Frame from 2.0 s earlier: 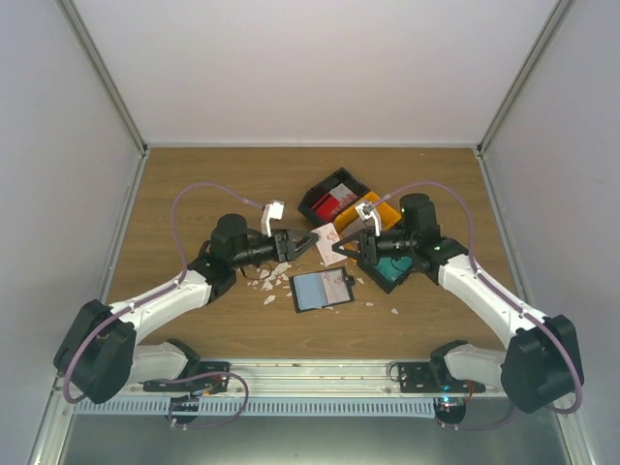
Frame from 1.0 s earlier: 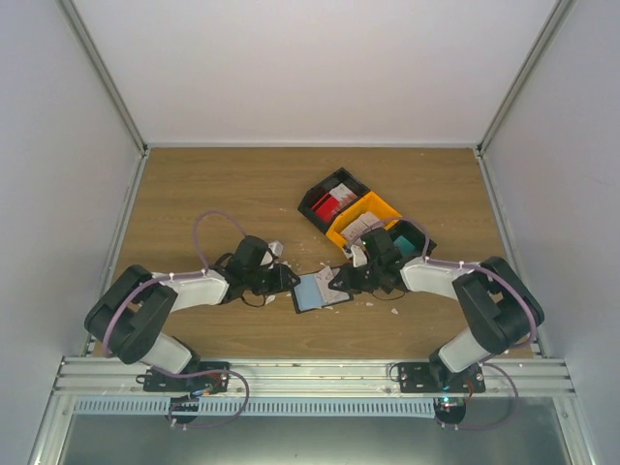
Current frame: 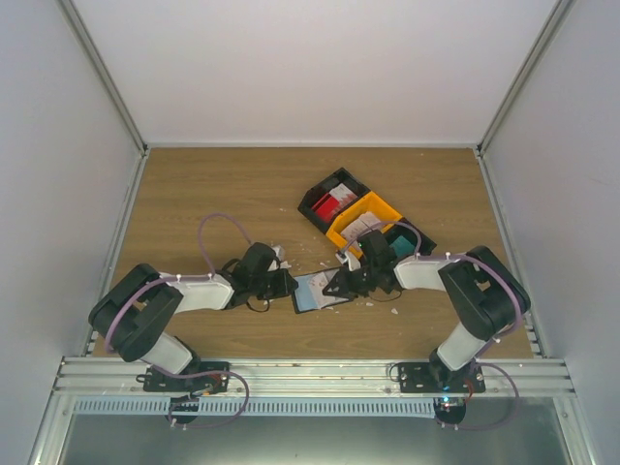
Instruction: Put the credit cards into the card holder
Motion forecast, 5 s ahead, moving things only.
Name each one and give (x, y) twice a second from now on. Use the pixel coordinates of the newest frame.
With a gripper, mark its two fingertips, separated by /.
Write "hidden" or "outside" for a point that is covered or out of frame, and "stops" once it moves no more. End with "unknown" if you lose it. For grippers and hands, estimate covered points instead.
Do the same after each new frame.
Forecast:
white patterned credit card: (322, 290) (323, 293) (321, 292) (315, 288) (313, 291) (314, 294) stops
robot's left gripper: (294, 286)/(298, 286) (297, 289)/(300, 289) (297, 291)/(300, 291) stops
robot's right gripper: (323, 293)/(326, 293) (319, 294)/(329, 296) (326, 295)/(327, 295) (321, 289)/(321, 289) (318, 293)/(319, 294) (318, 294)/(326, 295) (317, 297)/(327, 297) (314, 299)/(325, 297) (310, 302)/(322, 297) (311, 298)/(324, 292) (316, 295)/(324, 292)

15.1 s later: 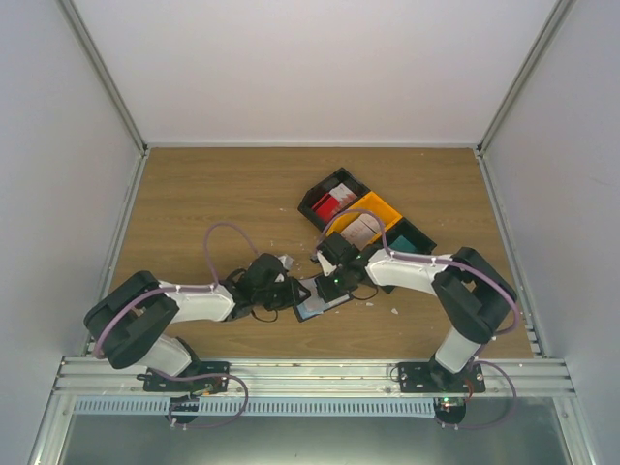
white patterned credit card: (313, 295) (320, 293) (326, 291) stops
teal credit card: (394, 264) hidden hidden hidden (394, 264) (393, 262) (388, 258) (381, 256) stops
yellow bin with white cards: (363, 227) (363, 227) (363, 227) (363, 227) (363, 227) (363, 225) (359, 221) (354, 218) stops
black bin with teal cards: (396, 256) (396, 256) (396, 256) (396, 256) (396, 256) (395, 254) (390, 250) (384, 247) stops
robot's left gripper: (304, 296)/(310, 294) (311, 291)/(319, 288) (325, 282)/(340, 278) (313, 267)/(331, 264) (303, 268)/(320, 266) (332, 262)/(344, 261) (334, 259)/(345, 257) (335, 255)/(344, 253) (337, 254)/(345, 253) stops
robot's right gripper: (319, 295)/(322, 293) (326, 276)/(337, 273) (347, 255)/(362, 254) (368, 247)/(384, 246) (387, 259)/(397, 259) (378, 258)/(391, 257) (371, 250)/(383, 250) (363, 249)/(371, 249) (362, 249)/(373, 249) (363, 251)/(375, 249) (361, 250)/(370, 249)

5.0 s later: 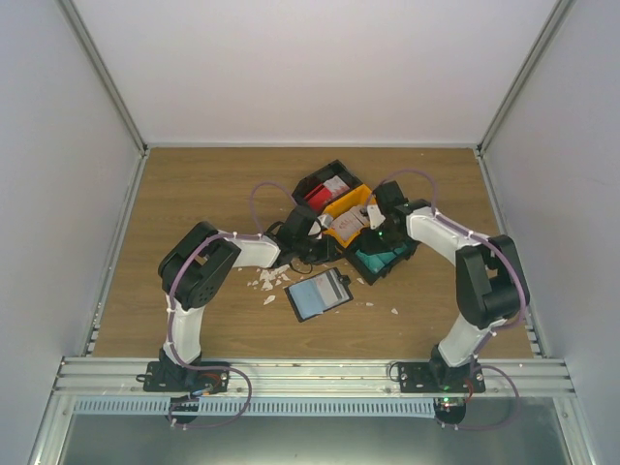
teal credit card: (378, 257) (379, 257) (380, 257) (381, 257) (381, 257) (381, 257) (381, 257) (379, 257) (363, 254) (349, 243) (331, 254)
robot's left gripper: (341, 256)/(348, 254) (341, 256)/(348, 254) (341, 256)/(348, 254) (341, 256)/(348, 254) (340, 255)/(347, 254) (340, 255)/(347, 254) (340, 255)/(347, 254) (340, 255)/(347, 254) (333, 253)/(342, 251) (318, 244)/(333, 243) (323, 259)/(328, 259)
robot's right gripper: (360, 250)/(369, 249) (354, 257)/(361, 256) (351, 261)/(363, 258) (350, 265)/(362, 261) (353, 263)/(363, 260) (354, 262)/(363, 260) (355, 260)/(362, 258) (359, 253)/(363, 253) (370, 240)/(371, 239) (348, 235)/(349, 235) (330, 248)/(330, 248)

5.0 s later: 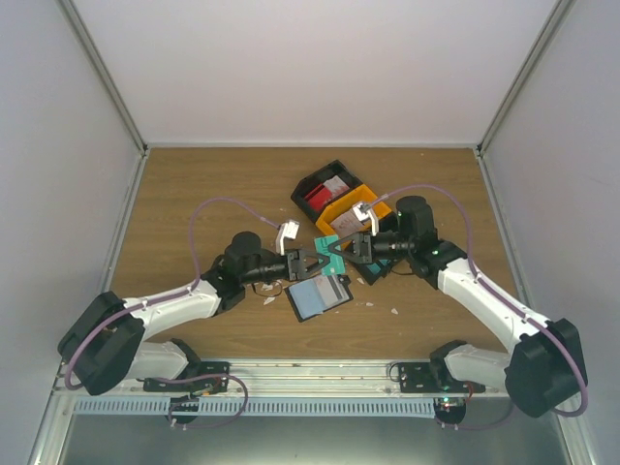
teal credit card: (329, 255) (325, 255) (309, 266) (304, 277) (307, 287) (311, 294) (313, 292) (315, 291) (318, 293) (323, 291) (327, 291)
robot's left gripper: (324, 259)/(328, 259) (320, 259)/(320, 259) (304, 268)/(304, 268) (300, 284)/(300, 284) (306, 290)/(307, 290) (311, 296)/(311, 296) (311, 295)/(311, 295) (316, 292)/(316, 292) (315, 298)/(315, 298) (322, 296)/(322, 296) (327, 297)/(330, 294)
robot's right gripper: (329, 248)/(330, 248) (329, 251)/(337, 248) (340, 263)/(360, 263) (339, 286)/(364, 281) (336, 287)/(355, 282) (338, 287)/(351, 284) (338, 288)/(350, 285) (336, 292)/(352, 288) (338, 296)/(353, 294) stops

